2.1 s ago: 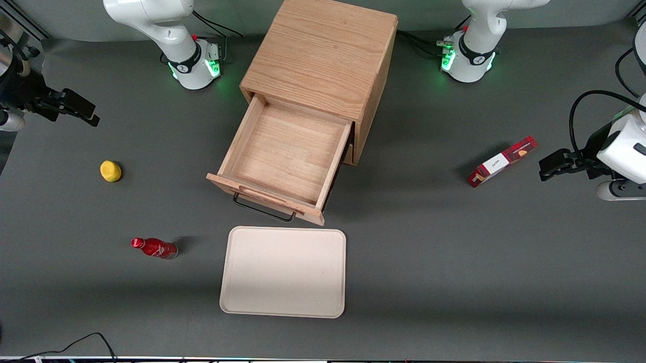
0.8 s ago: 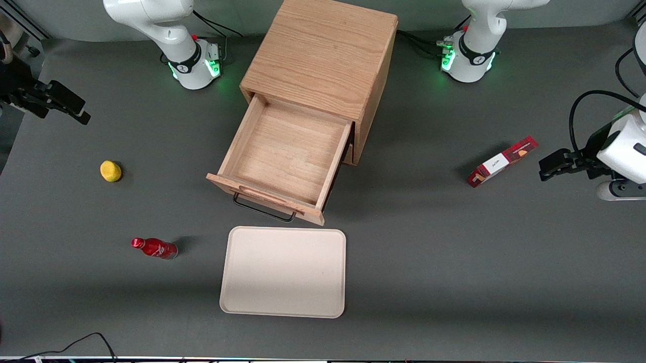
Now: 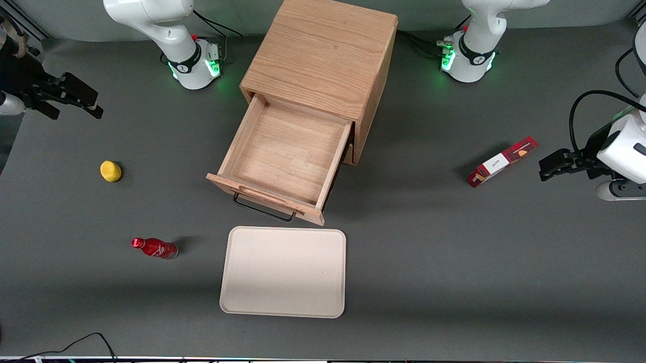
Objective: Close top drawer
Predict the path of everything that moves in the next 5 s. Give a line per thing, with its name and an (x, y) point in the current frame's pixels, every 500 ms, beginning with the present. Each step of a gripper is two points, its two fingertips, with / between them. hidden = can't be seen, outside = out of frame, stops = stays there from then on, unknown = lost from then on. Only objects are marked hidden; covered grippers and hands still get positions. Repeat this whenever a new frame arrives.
wooden top drawer: (285, 155) (285, 155) (285, 155) (285, 155) (285, 155) (285, 155) (285, 155) (285, 154) (288, 148) (291, 140) (297, 126)
gripper: (60, 117)/(100, 116) (99, 148)/(144, 135) (162, 194)/(203, 170) (204, 218)/(227, 185) (227, 227)/(240, 194) (230, 233)/(243, 203) (237, 234)/(250, 205) (245, 231)/(258, 201) (250, 229)/(262, 200) (259, 222)/(270, 194) (272, 207)/(283, 178)

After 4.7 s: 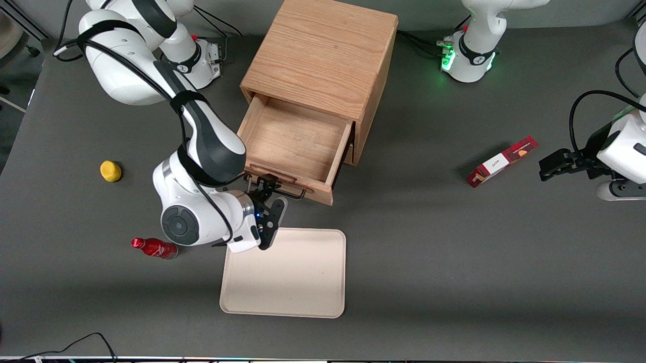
wooden top drawer: (294, 134) (301, 118) (307, 102) (312, 92) (315, 84) stops
gripper: (268, 215)/(279, 186) (275, 196)/(285, 166) (279, 178)/(288, 149) (285, 164)/(295, 135) (297, 154)/(306, 125) (297, 152)/(307, 123) (297, 147)/(307, 118) (298, 139)/(308, 109) (286, 118)/(297, 82) (224, 85)/(256, 59) (54, 89)/(102, 81)

